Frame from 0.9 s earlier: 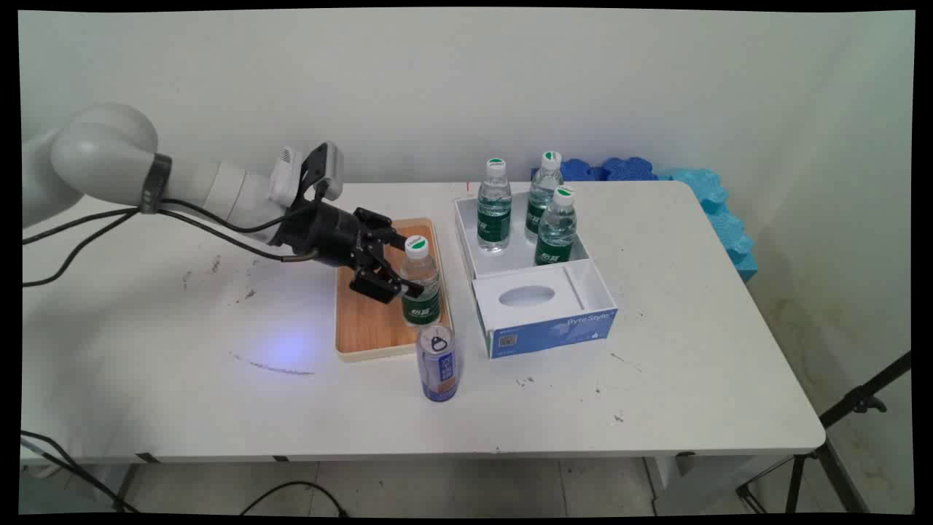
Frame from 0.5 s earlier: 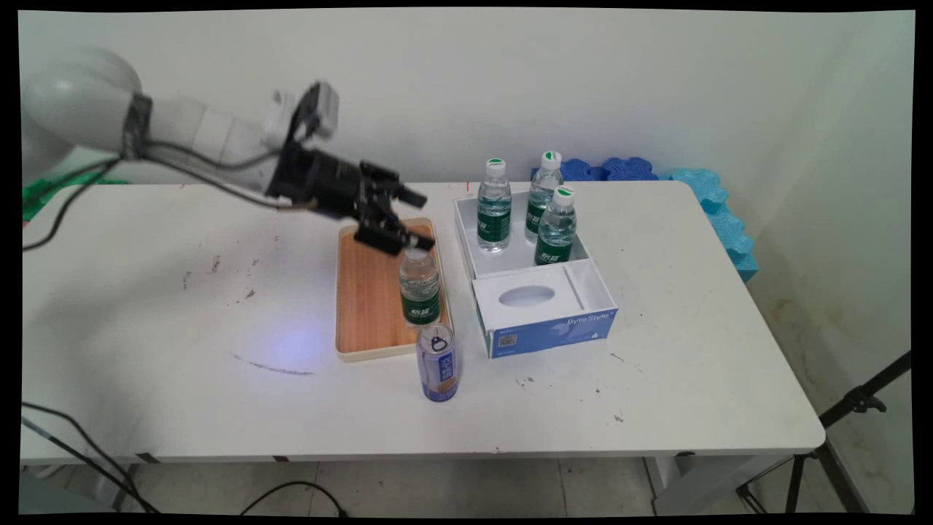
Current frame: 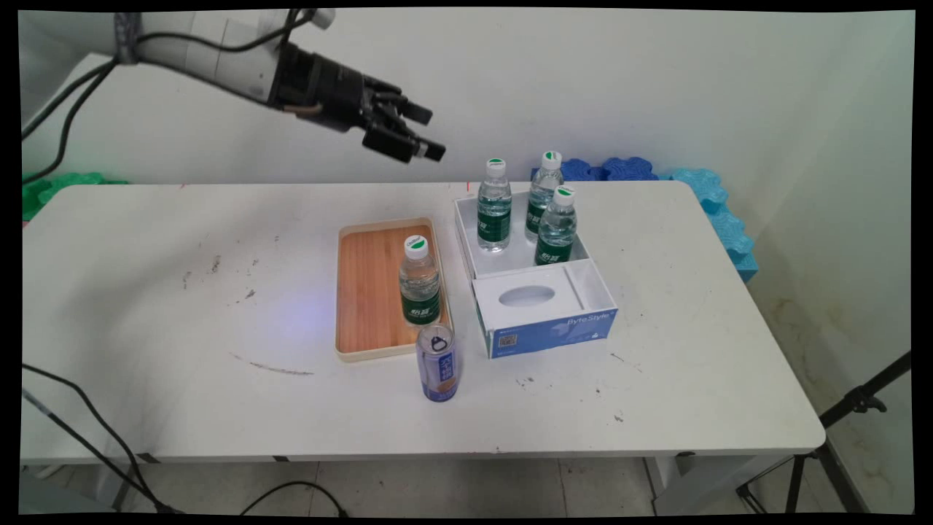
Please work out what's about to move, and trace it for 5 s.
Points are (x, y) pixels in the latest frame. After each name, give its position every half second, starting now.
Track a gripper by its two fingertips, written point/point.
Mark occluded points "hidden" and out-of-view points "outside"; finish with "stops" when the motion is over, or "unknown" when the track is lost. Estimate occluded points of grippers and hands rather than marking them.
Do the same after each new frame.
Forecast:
water bottle with green label: (494, 209) (494, 209) (494, 209) (494, 208) (495, 203) (485, 192) (438, 172) (401, 181) (389, 202) (395, 218) (401, 234)
black robot gripper: (442, 153)/(430, 117) (462, 157)/(448, 123) (482, 184)/(466, 154) (499, 197)/(485, 169) (508, 193)/(497, 175) (498, 178)/(486, 162) (449, 159)/(439, 141) (410, 170)/(402, 150) (398, 193)/(391, 173) (405, 211)/(397, 190) (411, 229)/(402, 208)

